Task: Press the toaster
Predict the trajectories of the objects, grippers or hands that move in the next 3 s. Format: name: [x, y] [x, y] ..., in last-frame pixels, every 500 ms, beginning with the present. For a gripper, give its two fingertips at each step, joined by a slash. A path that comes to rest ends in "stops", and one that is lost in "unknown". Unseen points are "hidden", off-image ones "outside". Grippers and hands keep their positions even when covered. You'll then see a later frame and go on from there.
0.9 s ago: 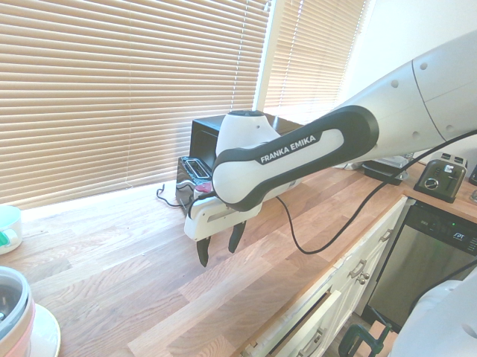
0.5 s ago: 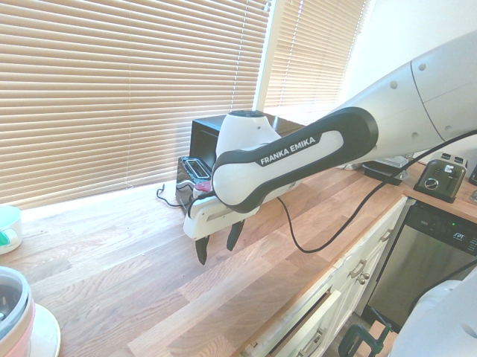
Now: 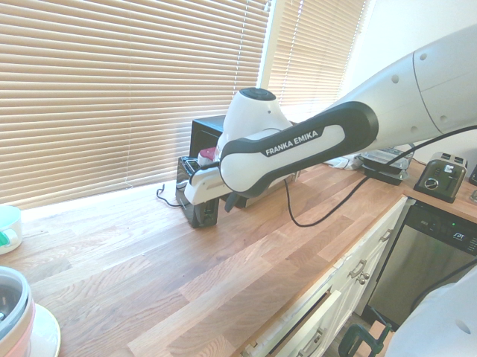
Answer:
robot gripper: [201, 224]/[227, 212] [194, 196]/[220, 187] [192, 191]/[217, 183] [196, 190]/[214, 184] [205, 187]/[210, 185] [209, 188]/[211, 187] [210, 188]/[212, 187]

